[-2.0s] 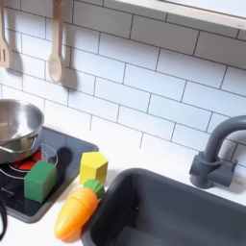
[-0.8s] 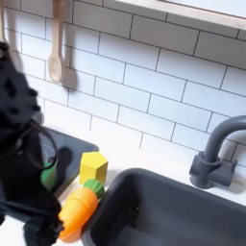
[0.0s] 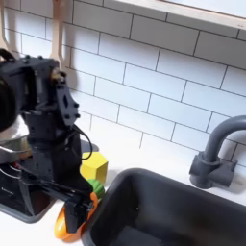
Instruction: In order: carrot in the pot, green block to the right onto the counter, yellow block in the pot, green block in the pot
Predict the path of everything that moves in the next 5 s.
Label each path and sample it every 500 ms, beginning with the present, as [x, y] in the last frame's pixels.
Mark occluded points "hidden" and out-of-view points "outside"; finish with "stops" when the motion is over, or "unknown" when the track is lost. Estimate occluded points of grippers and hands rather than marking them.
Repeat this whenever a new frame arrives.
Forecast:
orange toy carrot: [78, 210] [79, 210] [80, 208] [72, 194] [39, 151] [9, 130] hidden hidden [11, 136] [10, 135] [9, 131]
gripper: [57, 213] [80, 201] [89, 203] [86, 195] [50, 145] [12, 116] outside outside outside [2, 99] [24, 113]

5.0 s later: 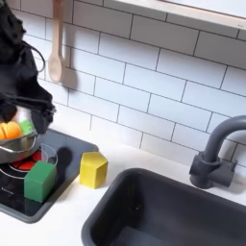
green block: [40, 181] [40, 181] [40, 181] [44, 183] [63, 188] [78, 191] [87, 194] [83, 196] [78, 199] stops
gripper: [24, 113] [35, 146] [28, 174] [31, 174] [55, 180] [69, 181] [79, 184] [76, 189] [70, 170] [73, 158] [86, 166]

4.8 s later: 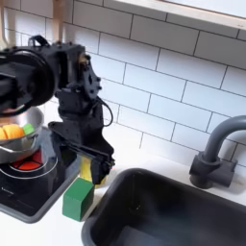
orange toy carrot: [10, 133] [10, 133] [10, 133] [10, 133] [10, 133] [10, 133] [10, 133] [10, 133] [10, 134] [10, 129] [9, 126]
yellow pentagonal block: [93, 170] [93, 170] [92, 170] [92, 169] [71, 155] [46, 137] [26, 125] [13, 121] [0, 117] [5, 128] [8, 134]
gripper: [83, 163] [87, 171] [87, 175] [91, 170] [86, 164] [51, 137] [25, 117] [16, 118] outside outside [26, 101]

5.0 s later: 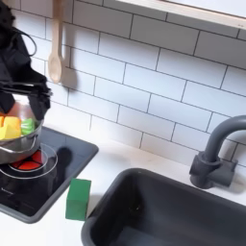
green block: [78, 199] [78, 199] [78, 199] [78, 199] [69, 192] [47, 176] [32, 177] [19, 184] [5, 190] [7, 188] [7, 188]
gripper: [26, 101] [59, 129] [81, 158] [79, 189] [72, 202] [49, 173] [5, 186] outside outside [2, 163] [4, 160]

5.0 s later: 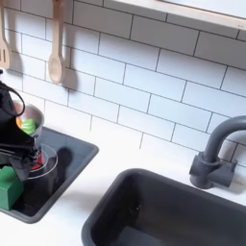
green block: [7, 188] [7, 188] [6, 188] [10, 184] [42, 162] [65, 157] [78, 160] [82, 159] [84, 161] [85, 161] [85, 162]
gripper: [4, 160] outside [3, 179] [8, 185] [48, 155] [67, 154] [85, 157] [87, 160] [91, 153] [91, 143] [87, 154]

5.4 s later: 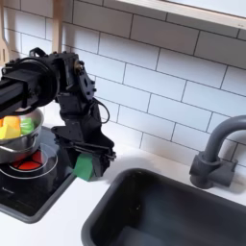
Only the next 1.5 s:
green block: [86, 163] [84, 129] [39, 104] hidden
gripper: [86, 160] [88, 123] [40, 85] outside

